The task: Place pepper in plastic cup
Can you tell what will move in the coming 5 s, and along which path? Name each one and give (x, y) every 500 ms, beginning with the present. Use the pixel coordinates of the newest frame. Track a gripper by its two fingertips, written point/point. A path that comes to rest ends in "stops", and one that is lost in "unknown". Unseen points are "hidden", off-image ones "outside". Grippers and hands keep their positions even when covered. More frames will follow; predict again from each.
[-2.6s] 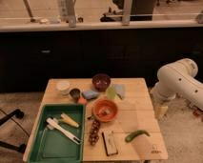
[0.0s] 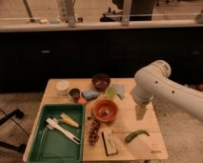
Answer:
green chili pepper: (136, 134) (136, 134) (136, 134) (136, 134) (136, 134) (136, 134) (135, 132) (134, 129) (132, 127) (131, 124) (130, 122)
robot's right gripper: (138, 117)/(130, 95) (126, 117)/(119, 95) (123, 118)/(116, 95) (132, 129)/(125, 106) (131, 132)/(125, 109) (131, 136)/(125, 113) (133, 141)/(128, 118) (135, 143)/(131, 120) (136, 142)/(132, 120) (135, 142)/(132, 122) (135, 135)/(133, 128)

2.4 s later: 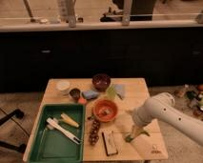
green chili pepper: (136, 134) (135, 132) (134, 130) (132, 127) (131, 125) (130, 122) (129, 120) (127, 117) (126, 115) (125, 112) (123, 110)
robot's right gripper: (130, 134)/(125, 112) (132, 140)/(127, 117) (135, 143)/(131, 120) (136, 142)/(132, 120) (136, 142)/(133, 121) (134, 137)/(133, 127) (136, 133)/(135, 130) (135, 128)/(135, 126) (133, 124)/(133, 122) (127, 116)/(127, 114) (122, 110)/(122, 108)

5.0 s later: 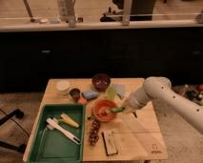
green chili pepper: (123, 110) (121, 107) (118, 103) (115, 100) (112, 96) (109, 93) (107, 89) (104, 86) (101, 82) (99, 80) (100, 80)
robot's right gripper: (122, 110)/(122, 108) (118, 105)/(117, 103) (113, 100)/(113, 98) (109, 97)/(109, 96) (106, 94)/(106, 92) (103, 91)/(103, 90) (101, 88)/(101, 86) (100, 85)/(100, 84) (99, 84)/(99, 82) (99, 81)/(99, 80) (99, 81)/(99, 79)

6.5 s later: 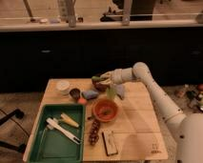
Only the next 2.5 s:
green chili pepper: (102, 79) (104, 80) (105, 81) (105, 81) stops
robot's right gripper: (101, 80)/(101, 78) (103, 81)/(103, 80) (103, 83)/(104, 81) (104, 82)/(105, 81) stops

